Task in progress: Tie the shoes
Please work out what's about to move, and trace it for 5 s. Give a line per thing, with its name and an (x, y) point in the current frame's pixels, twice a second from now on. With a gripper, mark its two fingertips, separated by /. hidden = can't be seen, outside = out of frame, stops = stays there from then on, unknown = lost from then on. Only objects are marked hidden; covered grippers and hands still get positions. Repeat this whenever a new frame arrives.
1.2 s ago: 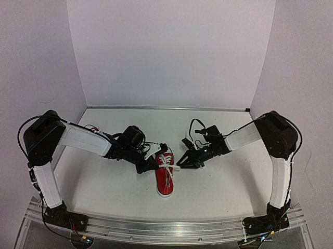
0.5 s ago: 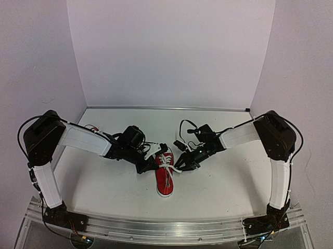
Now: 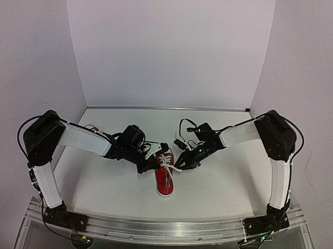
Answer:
left gripper: (160, 165)/(160, 167) (156, 165)/(156, 167) (151, 168)/(151, 170) (150, 169)/(149, 171) (148, 171)/(147, 173) (149, 165)/(148, 168) (154, 164)/(155, 166) (158, 159)/(158, 161) (155, 160)/(155, 162) (153, 161)/(153, 162) (150, 140)/(150, 141)
right gripper: (174, 165)/(178, 169) (174, 167)/(178, 169) (173, 165)/(178, 168) (172, 165)/(176, 168) (172, 165)/(175, 168) (173, 163)/(176, 165) (174, 163)/(177, 165) (176, 164)/(179, 166) (182, 165)/(184, 167) (184, 166)/(186, 168) (183, 141)/(185, 143)

